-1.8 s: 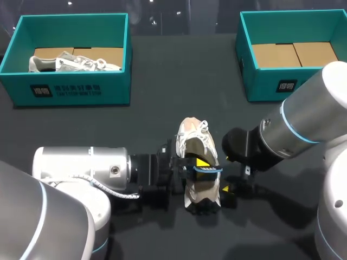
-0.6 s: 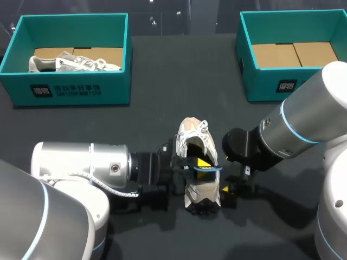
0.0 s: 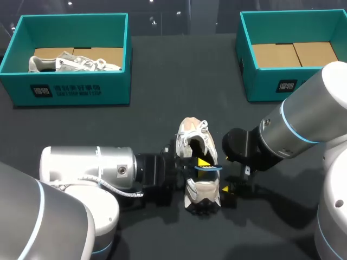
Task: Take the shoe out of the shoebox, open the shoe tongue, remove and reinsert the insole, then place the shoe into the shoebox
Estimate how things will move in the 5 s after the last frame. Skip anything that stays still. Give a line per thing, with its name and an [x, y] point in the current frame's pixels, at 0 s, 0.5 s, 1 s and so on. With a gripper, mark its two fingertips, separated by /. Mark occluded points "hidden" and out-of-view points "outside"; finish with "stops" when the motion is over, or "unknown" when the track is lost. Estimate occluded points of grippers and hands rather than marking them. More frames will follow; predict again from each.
robot's left gripper: [208, 167]/[208, 169] [211, 162]/[211, 174] [208, 170]/[207, 171] [212, 163]/[211, 169] [206, 165]/[205, 174] [207, 171]/[207, 172] [207, 162]/[205, 171] [203, 167]/[199, 177] [197, 166]/[191, 177] [184, 161]/[177, 172] [165, 155]/[164, 157]
robot's right gripper: [226, 191]/[228, 164] [226, 191]/[228, 164] [226, 191]/[228, 164] [226, 191]/[228, 164] [226, 191]/[228, 164] [226, 191]/[228, 164] [226, 191]/[229, 164] [226, 191]/[229, 164] [229, 190]/[232, 163] [252, 188]/[254, 161] [262, 187]/[263, 160]

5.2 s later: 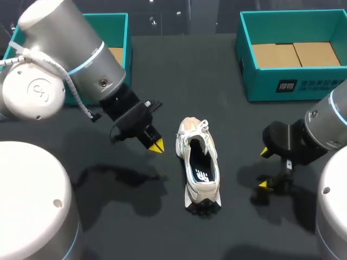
robot's left gripper: [160, 151]/[160, 151] [156, 153]/[156, 153] [161, 148]/[161, 148] [182, 150]/[182, 150] [191, 157]/[191, 157] [195, 170]/[195, 170] [192, 178]/[192, 178] [198, 182]/[198, 182] [195, 177]/[195, 177] [198, 180]/[198, 180] [204, 172]/[204, 172]
robot's right gripper: [262, 187]/[263, 160] [270, 186]/[271, 159] [293, 181]/[293, 155] stops

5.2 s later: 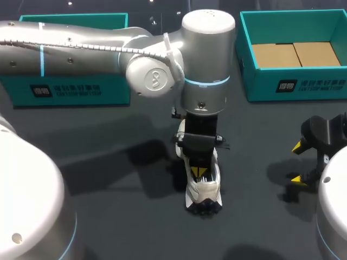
robot's left gripper: [199, 174]/[199, 174] [195, 183]/[195, 183] [202, 182]/[202, 182] [193, 184]/[193, 184] [205, 183]/[205, 183] [204, 172]/[204, 172] [205, 171]/[198, 172] [212, 169]/[197, 170] [219, 162]/[189, 166] [219, 159]/[189, 163] [214, 154]/[188, 159]

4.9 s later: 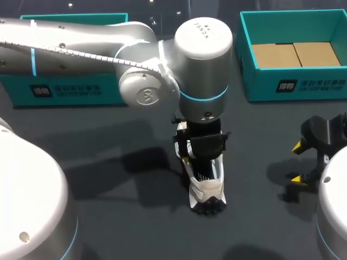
robot's left gripper: [214, 155]/[189, 160] [213, 145]/[188, 151] [206, 135]/[194, 138] [202, 143]/[194, 145] [204, 160]/[198, 161] [203, 160]/[196, 161] [211, 161]/[200, 164] [210, 147]/[180, 160] [204, 148]/[179, 168] [202, 151]/[191, 178] [202, 158]/[202, 189]

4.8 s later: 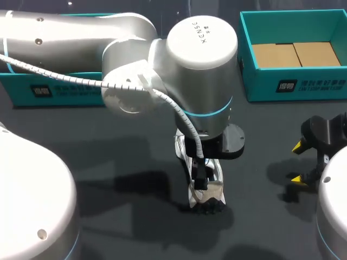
beige and white sneaker: [201, 165] [201, 165] [201, 165] [201, 165] [201, 165] [200, 165] [200, 164] [197, 158] [201, 145] [189, 111] [177, 83]
robot's left gripper: [203, 157]/[202, 187] [206, 165]/[205, 195] [208, 179]/[211, 207] [210, 186]/[215, 207] [212, 191]/[216, 208] [212, 194]/[215, 209] [211, 194]/[214, 208] [209, 199]/[210, 206] [209, 191]/[210, 197] [196, 155]/[196, 160] [174, 111]/[174, 116]

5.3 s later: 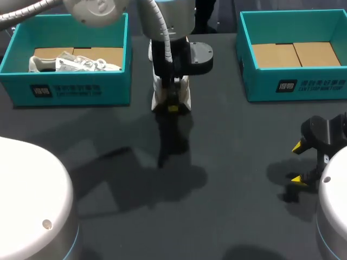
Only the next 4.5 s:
beige and white sneaker: [170, 68] [165, 50] [117, 20] [80, 8] [75, 8] [46, 5] [42, 3] [50, 3] [55, 5] [58, 8]
robot's left gripper: [173, 105]/[174, 110] [158, 82]/[158, 86] [105, 41]/[105, 45] [77, 30]/[77, 33] [70, 29]/[70, 32] [43, 23]/[43, 26] [27, 16]/[25, 19] [26, 18]/[23, 21] [14, 16]/[9, 18] [13, 13]/[8, 14]

